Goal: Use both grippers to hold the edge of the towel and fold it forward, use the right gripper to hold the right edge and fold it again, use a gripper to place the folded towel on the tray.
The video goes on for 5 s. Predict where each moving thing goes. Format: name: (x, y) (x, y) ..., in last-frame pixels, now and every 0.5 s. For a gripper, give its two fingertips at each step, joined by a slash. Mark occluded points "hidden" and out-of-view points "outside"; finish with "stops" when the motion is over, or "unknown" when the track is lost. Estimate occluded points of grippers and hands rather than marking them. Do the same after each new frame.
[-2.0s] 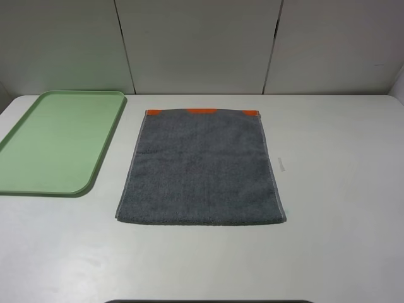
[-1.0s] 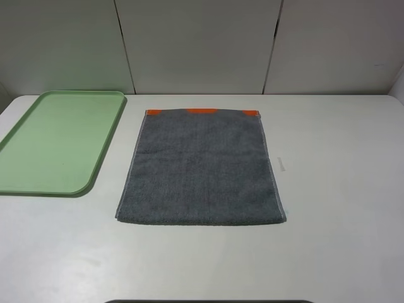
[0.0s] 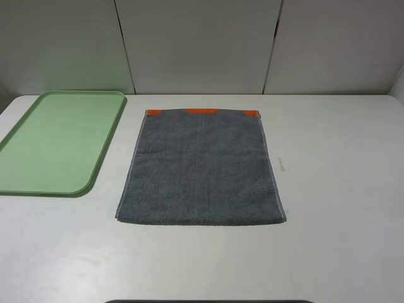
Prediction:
left gripper: outside outside outside (8, 208)/(20, 85) (40, 197)/(53, 85) (68, 200)/(85, 105) (104, 215)/(125, 137) (111, 221)/(136, 150) (118, 226)/(145, 161) (123, 227)/(150, 163) (123, 226)/(151, 163)
right gripper: outside outside (391, 165)/(403, 110) (358, 184)/(376, 122) (327, 189)/(343, 127) (316, 200)/(318, 142) (316, 195)/(317, 139) (315, 194)/(316, 137) (314, 194)/(315, 138) (305, 200)/(306, 148) (284, 207)/(288, 161)

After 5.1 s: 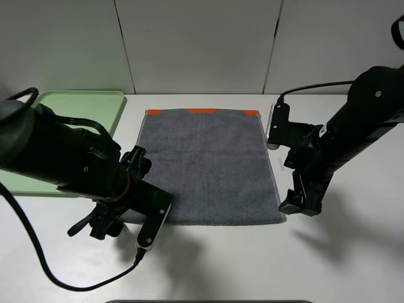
grey towel with orange pattern: (201, 167) (201, 167) (201, 167) (201, 167) (201, 167) (202, 167) (203, 167) (203, 166) (203, 161) (203, 152) (208, 149)
left gripper: (123, 226)/(151, 163) (124, 226)/(151, 163) (124, 225)/(151, 163) (124, 225)/(151, 163) (125, 225)/(151, 163) (127, 220)/(147, 174) (133, 208)/(138, 196) (134, 206)/(136, 200) (131, 199)/(133, 194) (124, 171)/(126, 164) (115, 146)/(116, 140)
right gripper: (279, 209)/(284, 165) (266, 220)/(272, 178) (260, 224)/(267, 184) (259, 223)/(266, 182) (260, 225)/(267, 184) (262, 224)/(268, 192) (266, 214)/(268, 204) (267, 207)/(269, 201) (267, 199)/(269, 194) (271, 184)/(273, 179) (283, 167)/(285, 162)

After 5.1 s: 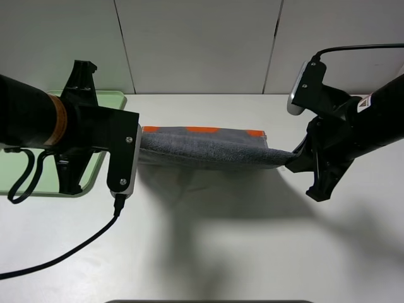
grey towel with orange pattern: (209, 149) (209, 152) (209, 154) (207, 162) (202, 173) (202, 172) (203, 171) (205, 170) (207, 171) stops
left gripper: (114, 143)/(114, 136) (111, 141)/(112, 135) (109, 140)/(109, 133) (110, 144)/(111, 138) (119, 151)/(120, 146) (128, 146)/(128, 140) (135, 145)/(135, 139) (136, 148)/(136, 129) (132, 157)/(131, 115) (128, 165)/(126, 101) (126, 162)/(122, 96)
right gripper: (285, 165)/(288, 160) (292, 160)/(295, 155) (299, 156)/(302, 150) (297, 156)/(300, 150) (282, 159)/(284, 154) (273, 154)/(275, 149) (271, 153)/(273, 148) (272, 154)/(278, 140) (270, 160)/(284, 130) (268, 165)/(289, 120) (267, 165)/(289, 119)

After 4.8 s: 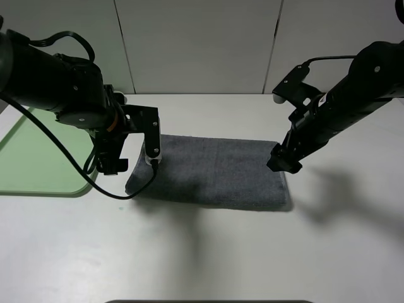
left gripper: (128, 165)/(126, 101) (124, 158)/(118, 90) (114, 136)/(94, 62) (104, 128)/(84, 54) (97, 120)/(70, 45) (84, 114)/(49, 40) (65, 108)/(25, 39) (29, 95)/(1, 30) outside outside outside

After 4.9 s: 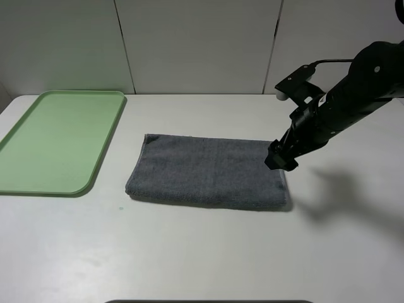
grey towel with orange pattern: (208, 172) (208, 172) (208, 172) (208, 172) (208, 172) (208, 172) (208, 172) (209, 172) (213, 173) (226, 177) (242, 180)
right gripper: (265, 163)/(289, 118) (265, 163)/(289, 118) (264, 162)/(290, 117) (263, 161)/(292, 129) (261, 159)/(295, 140) (260, 162)/(296, 150) (259, 169)/(293, 159) (259, 176)/(289, 168) (269, 177)/(276, 174) (282, 179)/(288, 176) (293, 174)/(298, 171)

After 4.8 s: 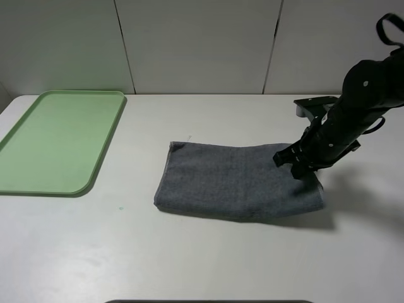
grey towel with orange pattern: (239, 180) (246, 181) (254, 181) (262, 182) (255, 183) (246, 183) (241, 184) stops
right gripper: (296, 177)/(302, 174) (287, 170)/(293, 167) (279, 163)/(284, 160) (270, 156)/(276, 152) (245, 160)/(266, 154) (220, 164)/(255, 157) (205, 167)/(249, 159) (213, 168)/(259, 156) (258, 179)/(306, 159) (344, 197)/(381, 178) outside

